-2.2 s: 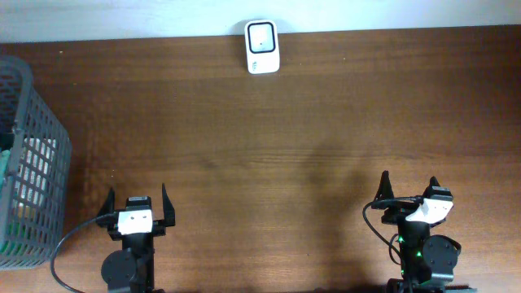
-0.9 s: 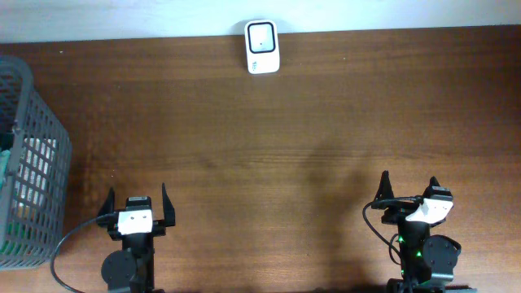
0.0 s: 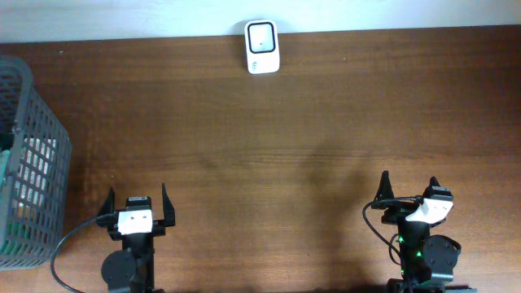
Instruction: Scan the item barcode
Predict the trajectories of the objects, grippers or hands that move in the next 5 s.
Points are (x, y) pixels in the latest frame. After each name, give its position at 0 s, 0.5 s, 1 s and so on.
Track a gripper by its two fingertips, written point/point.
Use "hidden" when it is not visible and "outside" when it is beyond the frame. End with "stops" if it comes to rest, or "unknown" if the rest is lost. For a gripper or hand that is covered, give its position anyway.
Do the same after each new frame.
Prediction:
robot's left gripper: (115, 189)/(161, 186) (114, 189)/(161, 186) (100, 183)/(150, 177) (74, 139)/(131, 134) (99, 89)/(150, 93) (128, 106)/(169, 104) outside/(20, 72) outside outside outside/(9, 218) outside/(14, 221)

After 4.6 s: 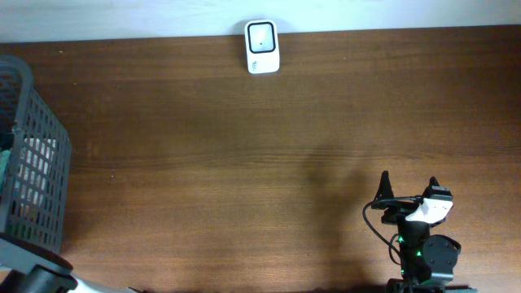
jar with green lid: hidden hidden hidden hidden hidden hidden (268, 97) (324, 143) (339, 161) stops
robot's left gripper: outside/(14, 220) (4, 259)/(18, 222) (10, 254)/(21, 227) outside outside (142, 47)/(173, 37) (261, 93)/(286, 94) (315, 137)/(337, 143) (326, 152)/(358, 165) (307, 103)/(346, 115) (128, 35)/(182, 25)

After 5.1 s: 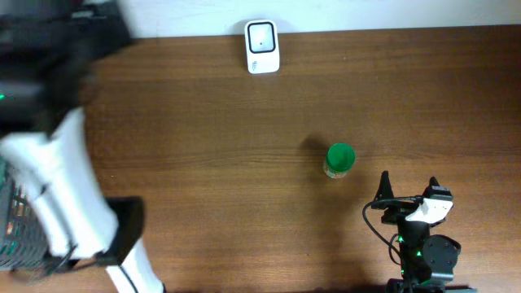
white tube with gold cap: (31, 176) (31, 176) (31, 176) (31, 176) (19, 167) (5, 157) (98, 134) (218, 108) (271, 129) (308, 161) (315, 168)
robot's left gripper: (57, 41)/(114, 18) outside outside/(15, 153) (4, 192)/(34, 167) (28, 185)/(34, 181) outside outside (211, 92)/(213, 92) (298, 149)/(300, 149) (306, 161)/(320, 160) (275, 115)/(290, 113)

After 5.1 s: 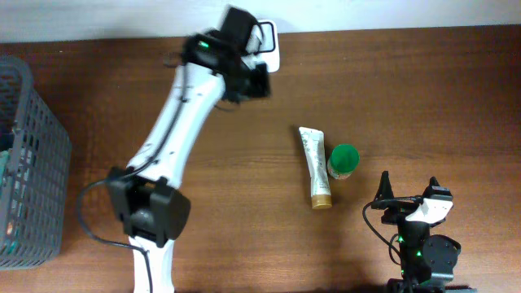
teal packet: (4, 164) hidden (4, 164) (4, 164) hidden hidden (23, 151) (28, 148) stops
robot's left gripper: (254, 96)/(271, 93) (19, 66)/(42, 48) outside outside outside/(9, 171) outside outside outside (5, 161)/(23, 143) (19, 158)/(35, 140) (29, 148)/(29, 148)

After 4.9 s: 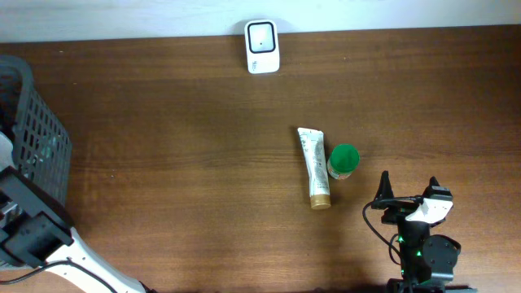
teal packet: (33, 148) (28, 145) (2, 104) (94, 74) (220, 120) (266, 154) (269, 160) stops
robot's left gripper: (28, 147)/(28, 147) (19, 143)/(19, 143) outside (45, 70)/(45, 70) (225, 121)/(225, 121) (266, 149)/(271, 151) (251, 128)/(274, 134) (82, 63)/(112, 52) outside outside outside/(4, 226)

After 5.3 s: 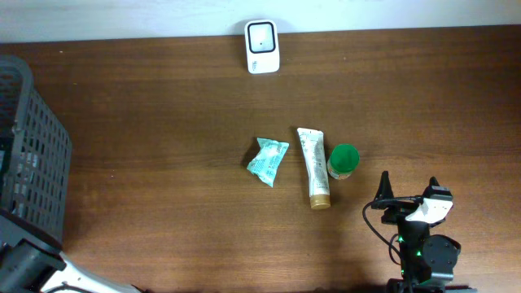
small orange pack: hidden hidden hidden hidden (175, 138) (206, 159) (230, 177) stops
robot's left gripper: outside outside outside outside (190, 118)/(190, 118) (219, 134)/(229, 134) (131, 63)/(176, 55) outside outside outside/(4, 163) outside/(35, 181)

